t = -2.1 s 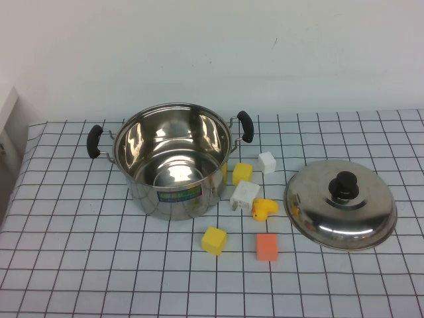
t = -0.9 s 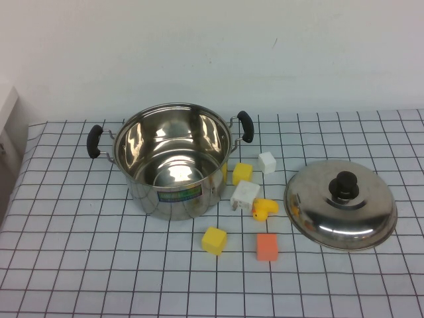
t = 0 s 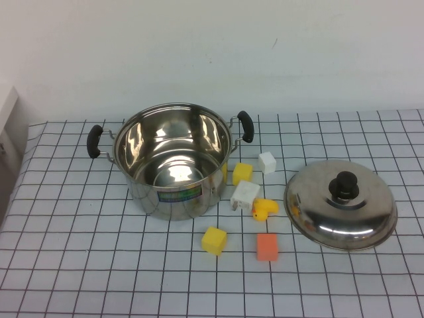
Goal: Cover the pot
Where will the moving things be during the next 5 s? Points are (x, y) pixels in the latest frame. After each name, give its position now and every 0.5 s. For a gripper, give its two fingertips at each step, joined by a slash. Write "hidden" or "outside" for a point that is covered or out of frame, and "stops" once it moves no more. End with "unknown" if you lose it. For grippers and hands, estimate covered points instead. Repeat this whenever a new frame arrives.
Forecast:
steel pot lid with black knob: (341, 205) (341, 205) (341, 205) (341, 205) (341, 205) (341, 205) (341, 205) (344, 193) (305, 162) (236, 124) (182, 139)
robot's right gripper: outside outside (376, 106)/(409, 98) (351, 154)/(380, 153) (334, 165)/(360, 165) (342, 174)/(367, 176) (337, 181)/(360, 180) (338, 185)/(357, 183) (364, 119)/(387, 116) (243, 82)/(264, 75) (163, 121)/(179, 113)

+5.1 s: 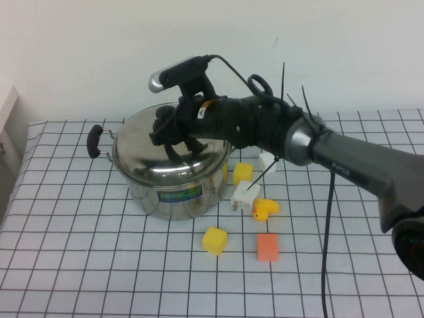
robot's right gripper: (161, 122)/(177, 114) (161, 122)/(176, 112) (161, 125)/(176, 115) (162, 128)/(177, 118) (161, 123)/(176, 112) (161, 127)/(176, 117) (161, 126)/(176, 116) (161, 125)/(176, 115) (161, 129)/(176, 119) (153, 96)/(179, 81) (219, 69)/(220, 69)

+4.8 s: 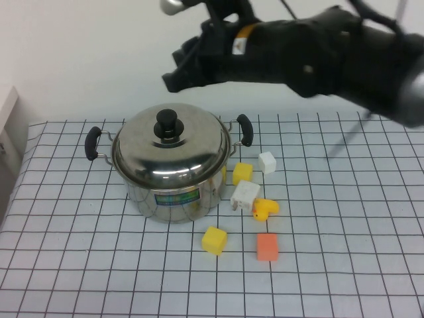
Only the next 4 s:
robot's right gripper: (179, 55)/(186, 52) (315, 94)/(315, 94) outside outside outside outside stops

